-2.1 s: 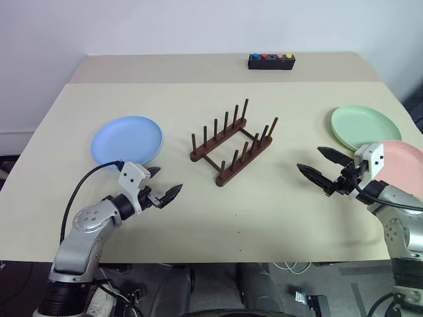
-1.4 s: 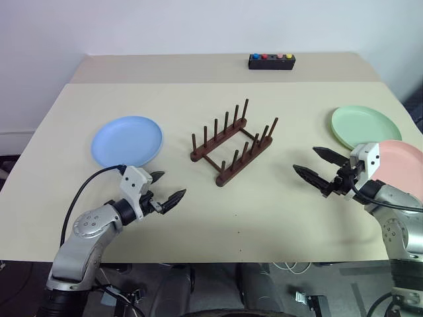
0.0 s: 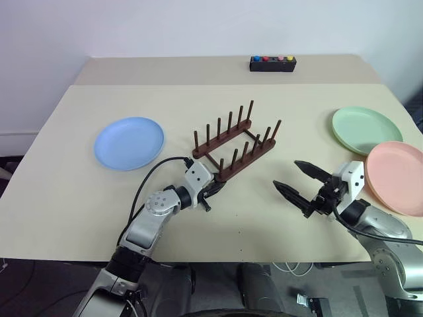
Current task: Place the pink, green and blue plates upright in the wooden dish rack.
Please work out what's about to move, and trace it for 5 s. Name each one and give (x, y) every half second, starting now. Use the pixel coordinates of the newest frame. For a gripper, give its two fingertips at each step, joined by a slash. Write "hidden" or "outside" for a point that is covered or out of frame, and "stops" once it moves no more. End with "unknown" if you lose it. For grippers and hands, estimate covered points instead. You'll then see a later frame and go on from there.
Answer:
wooden dish rack: (235, 145) (259, 156) (279, 166) (279, 166) (279, 166) (277, 164) (270, 155) (266, 146) (266, 146) (267, 144) (267, 142)
left gripper: (223, 179)/(225, 183) (228, 178)/(231, 188) (241, 182)/(243, 193) (240, 178)/(242, 201) (239, 201)/(239, 204) (248, 192)/(249, 195) (246, 180)/(246, 183) (242, 168)/(243, 170) stops
right gripper: (294, 161)/(273, 181) (291, 179)/(274, 202) (304, 191)/(283, 212) (308, 194)/(291, 211) (319, 203)/(317, 205) (319, 190)/(318, 192) (310, 177)/(309, 179) (305, 170)/(304, 173) (303, 176)/(302, 179) (289, 169)/(288, 171) (296, 168)/(294, 170)

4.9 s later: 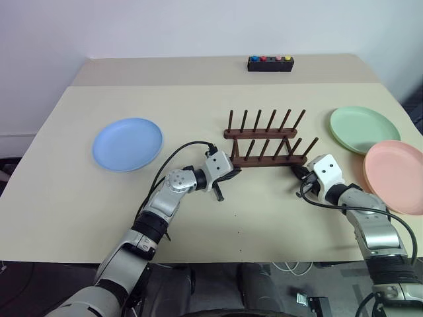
pink plate: (403, 178) (403, 178) (403, 178) (403, 178) (396, 175) (393, 171) (397, 152) (401, 134) (384, 58) (328, 61) (318, 80)
left gripper: (241, 168)/(241, 170) (239, 166)/(239, 168) (234, 161)/(235, 164) (239, 195)/(240, 198) (241, 195)/(242, 198) (243, 195)/(243, 197) (244, 194)/(244, 197) (244, 194)/(244, 197) (243, 193)/(243, 196) (238, 193)/(239, 195) (237, 190)/(237, 193)
right gripper: (292, 165)/(291, 167) (311, 178)/(309, 181) (346, 164)/(321, 186) (381, 182)/(362, 192) (371, 190)/(366, 194) (371, 184)/(363, 190) (375, 173)/(368, 178) (378, 163)/(373, 166) (369, 97)/(359, 101) (338, 86)/(324, 91) (335, 97)/(322, 101)

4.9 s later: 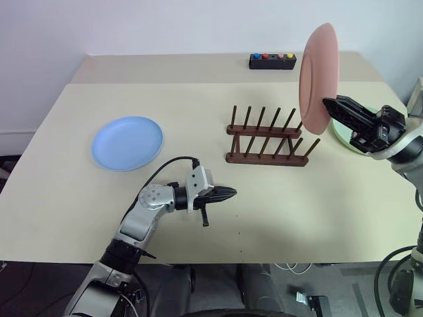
pink plate: (319, 79) (315, 87) (315, 94) (319, 99) (316, 116) (315, 120) (315, 120) (315, 120) (313, 119) stops
green plate: (366, 131) (366, 131) (366, 131) (366, 131) (366, 131) (367, 130) (367, 130) (366, 118) (352, 69) (337, 20) (295, 32)
left gripper: (237, 190)/(237, 193) (237, 190)/(237, 193) (236, 190)/(237, 192) (236, 189)/(237, 192) (236, 189)/(237, 192) (236, 189)/(236, 192) (235, 189)/(236, 192) (234, 188)/(235, 191) (232, 184)/(233, 187) (230, 180)/(230, 183) (219, 171)/(219, 173)
right gripper: (335, 96)/(323, 100) (333, 100)/(321, 104) (333, 104)/(321, 106) (338, 106)/(327, 107) (353, 98)/(341, 102) (356, 113)/(347, 117) (354, 133)/(349, 138) (353, 138)/(349, 142) (345, 94)/(336, 99) (337, 51)/(322, 56) (301, 63)/(284, 68)

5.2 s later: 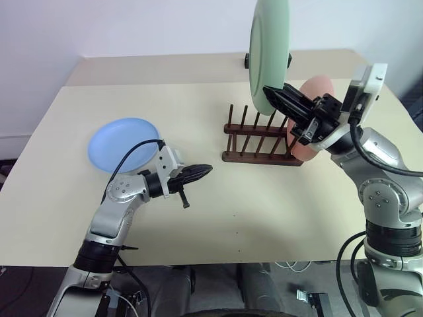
green plate: (270, 54) (278, 77) (279, 88) (280, 95) (278, 107) (274, 116) (274, 116) (274, 116) (276, 116) stops
blue plate: (122, 145) (122, 145) (122, 145) (122, 145) (122, 145) (122, 145) (122, 145) (123, 145) (132, 130) (166, 71) (223, 52)
left gripper: (212, 166)/(213, 168) (215, 170)/(215, 172) (217, 172)/(217, 174) (217, 172)/(217, 174) (217, 172)/(217, 174) (203, 160)/(209, 165) (133, 118)/(154, 132) (77, 131)/(83, 144) (100, 127)/(101, 130) (123, 62)/(126, 64) (175, 37)/(179, 37)
right gripper: (279, 83)/(263, 87) (288, 97)/(272, 99) (288, 105)/(273, 106) (291, 109)/(274, 110) (296, 90)/(273, 101) (289, 71)/(261, 98) (247, 83)/(224, 129) (237, 97)/(221, 141) (235, 107)/(222, 150) (231, 95)/(220, 137) (227, 81)/(218, 117)

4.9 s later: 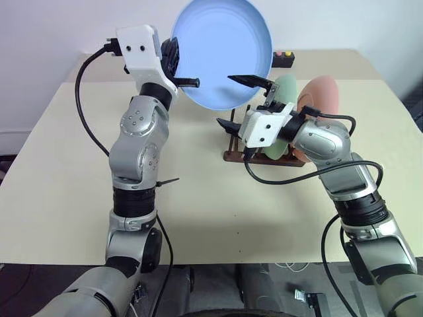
blue plate: (221, 52) (231, 53) (238, 53) (236, 48) (227, 37) (227, 66) (244, 74) (243, 83) (245, 93) (245, 105) (245, 113)
left gripper: (173, 38)/(177, 38) (181, 35)/(185, 34) (134, 23)/(154, 11) (69, 50)/(104, 35) (163, 125)/(188, 139) (182, 145)/(203, 163) (190, 149)/(210, 169) (192, 151)/(211, 172) stops
right gripper: (227, 77)/(217, 118) (224, 100)/(223, 113) (227, 105)/(228, 111) (224, 101)/(225, 108) (225, 69)/(213, 75) (235, 77)/(221, 79) (251, 75)/(239, 74) (251, 81)/(239, 80) (254, 82)/(238, 82) (255, 80)/(234, 83) (261, 65)/(233, 75)

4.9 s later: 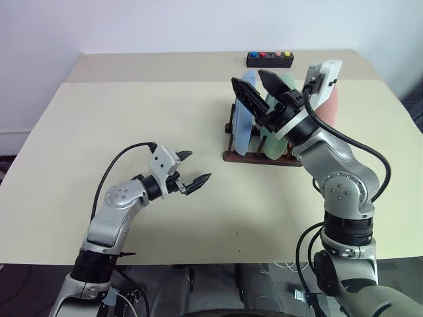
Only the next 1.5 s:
left gripper: (193, 152)/(211, 173) (190, 150)/(210, 171) (163, 147)/(184, 164) (170, 160)/(189, 179)
right gripper: (258, 70)/(232, 77) (272, 44)/(238, 68) (395, 95)/(356, 117) (356, 160)/(330, 178)

